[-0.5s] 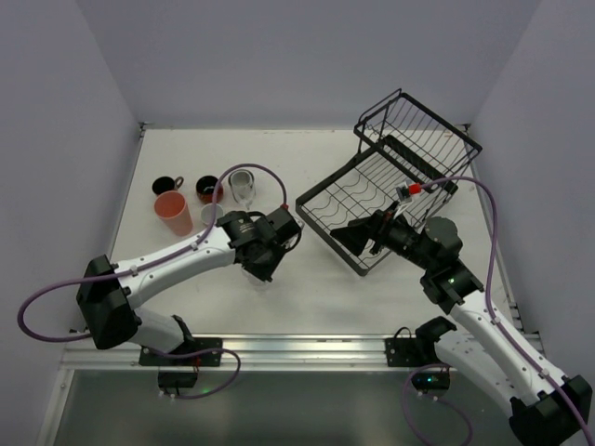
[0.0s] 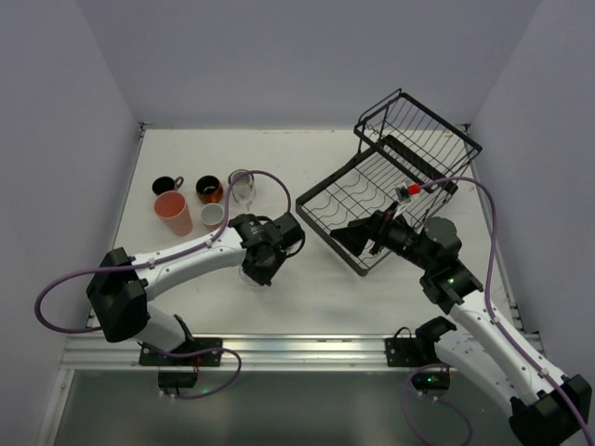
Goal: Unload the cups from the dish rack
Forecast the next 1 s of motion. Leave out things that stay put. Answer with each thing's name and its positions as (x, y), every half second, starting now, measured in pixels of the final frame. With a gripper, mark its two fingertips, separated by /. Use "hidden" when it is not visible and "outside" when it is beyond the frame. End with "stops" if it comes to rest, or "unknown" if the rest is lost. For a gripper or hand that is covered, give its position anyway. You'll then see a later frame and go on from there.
robot's left gripper: (259, 281)/(260, 282) (249, 263)/(272, 280) (234, 199)/(272, 213)
robot's right gripper: (332, 231)/(348, 223) (333, 231)/(349, 222) (350, 226)/(370, 215)

